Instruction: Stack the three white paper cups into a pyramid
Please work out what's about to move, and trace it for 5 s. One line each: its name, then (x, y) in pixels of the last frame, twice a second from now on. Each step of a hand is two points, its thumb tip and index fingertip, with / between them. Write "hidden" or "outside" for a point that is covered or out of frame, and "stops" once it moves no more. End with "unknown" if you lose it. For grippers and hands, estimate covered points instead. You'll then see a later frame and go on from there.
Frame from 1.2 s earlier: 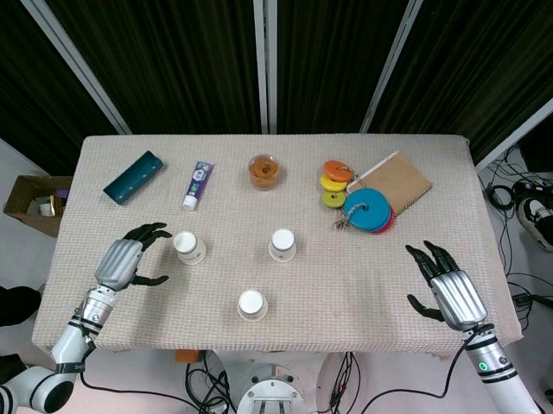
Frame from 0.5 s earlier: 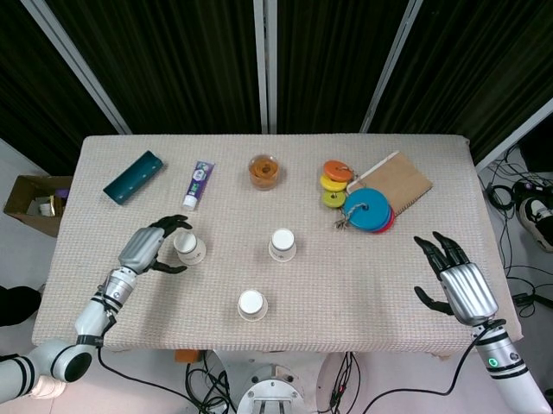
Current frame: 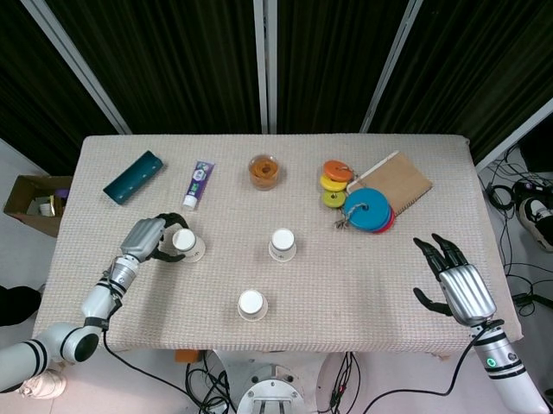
white paper cup: (188, 246) (210, 241) (249, 245) (255, 244) stops
white paper cup: (252, 305) (252, 305) (252, 305) (252, 305) (252, 305) (252, 305) (252, 305) (252, 305) (258, 279) (274, 235) (272, 234)
left robot hand: (184, 256)/(188, 228) (207, 251)/(207, 224) (245, 254)/(248, 227) (251, 254)/(256, 227) (246, 253)/(253, 223) (209, 251)/(216, 214) (156, 254)/(158, 215) (143, 267)/(143, 227) (141, 270)/(141, 230) (143, 275)/(143, 235) (142, 276)/(143, 237)
right robot hand: (414, 289)/(414, 238) (415, 289)/(415, 238) (421, 291)/(422, 240) (423, 292)/(425, 241) (415, 294)/(414, 244) (368, 306)/(351, 260) (300, 320)/(264, 285) (260, 317)/(223, 295) (267, 292)/(244, 273) (279, 246)/(257, 223) (275, 244)/(254, 219)

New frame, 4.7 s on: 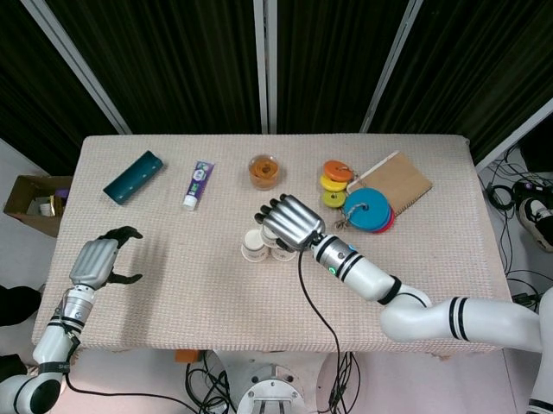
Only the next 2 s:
left robot hand: (142, 276)/(143, 237) (143, 276)/(143, 237) (143, 276)/(143, 237) (143, 276)/(144, 237) (128, 275)/(128, 236)
right robot hand: (277, 241)/(256, 217) (273, 245)/(252, 220) (272, 244)/(251, 219) (274, 245)/(243, 211) (311, 237)/(281, 193)

